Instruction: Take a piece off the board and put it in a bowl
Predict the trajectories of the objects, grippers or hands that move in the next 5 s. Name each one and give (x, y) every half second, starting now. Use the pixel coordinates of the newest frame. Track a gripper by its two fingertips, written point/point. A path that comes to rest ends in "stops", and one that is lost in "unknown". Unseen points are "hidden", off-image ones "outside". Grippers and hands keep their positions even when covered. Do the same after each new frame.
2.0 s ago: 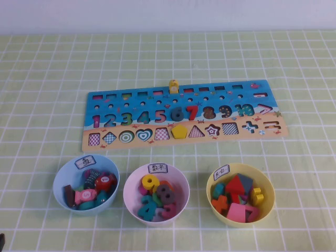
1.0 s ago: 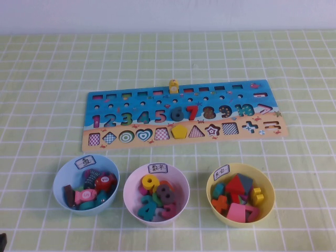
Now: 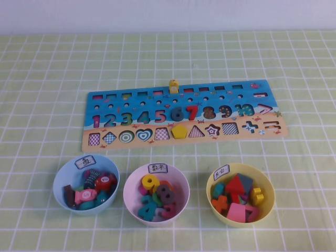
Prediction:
yellow pentagon piece: (179, 131) (179, 131) (179, 131) (179, 131) (179, 131) (179, 131) (179, 131) (179, 131) (179, 131) (180, 122) (196, 135)
robot's left gripper: outside outside outside (100, 111)/(100, 111) (166, 114)/(172, 118) (172, 128)/(192, 139) (172, 126)/(190, 136) (173, 126)/(190, 136) (175, 128)/(185, 135) (176, 113)/(186, 119) (211, 124)/(221, 134)

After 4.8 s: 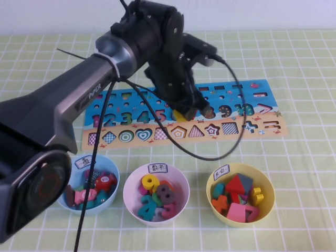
yellow pentagon piece: (181, 114) (219, 167) (238, 200) (229, 205) (225, 207) stops
robot's left gripper: (180, 109)/(190, 117) (243, 172)/(252, 187) (239, 191)/(246, 205) (227, 166)/(242, 193) (221, 99)/(221, 100) (140, 132)/(140, 132) (84, 194)/(85, 194) (56, 217)/(56, 218) (24, 209)/(24, 209) outside outside

